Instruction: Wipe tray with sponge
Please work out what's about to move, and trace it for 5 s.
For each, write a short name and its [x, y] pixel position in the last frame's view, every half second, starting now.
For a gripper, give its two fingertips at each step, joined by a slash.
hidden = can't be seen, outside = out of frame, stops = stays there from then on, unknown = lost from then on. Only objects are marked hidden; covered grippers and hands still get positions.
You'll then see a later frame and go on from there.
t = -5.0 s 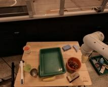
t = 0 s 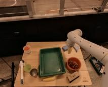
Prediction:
robot's right gripper: [69, 53]/[65, 44] [68, 53]/[65, 44] [68, 53]/[65, 44] [68, 53]/[64, 45] [67, 54]/[64, 45] [67, 54]/[63, 46] [66, 54]/[62, 46] [65, 54]/[62, 47] [64, 53]/[62, 47] [64, 53]/[61, 48] [63, 51]/[62, 49]

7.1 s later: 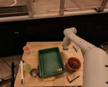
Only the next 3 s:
robot's right gripper: [68, 51]/[62, 44] [69, 51]/[62, 45] [71, 50]/[63, 45] [70, 51]/[64, 47] [68, 50]/[66, 49] [67, 50]/[67, 49] [68, 49]/[66, 48]

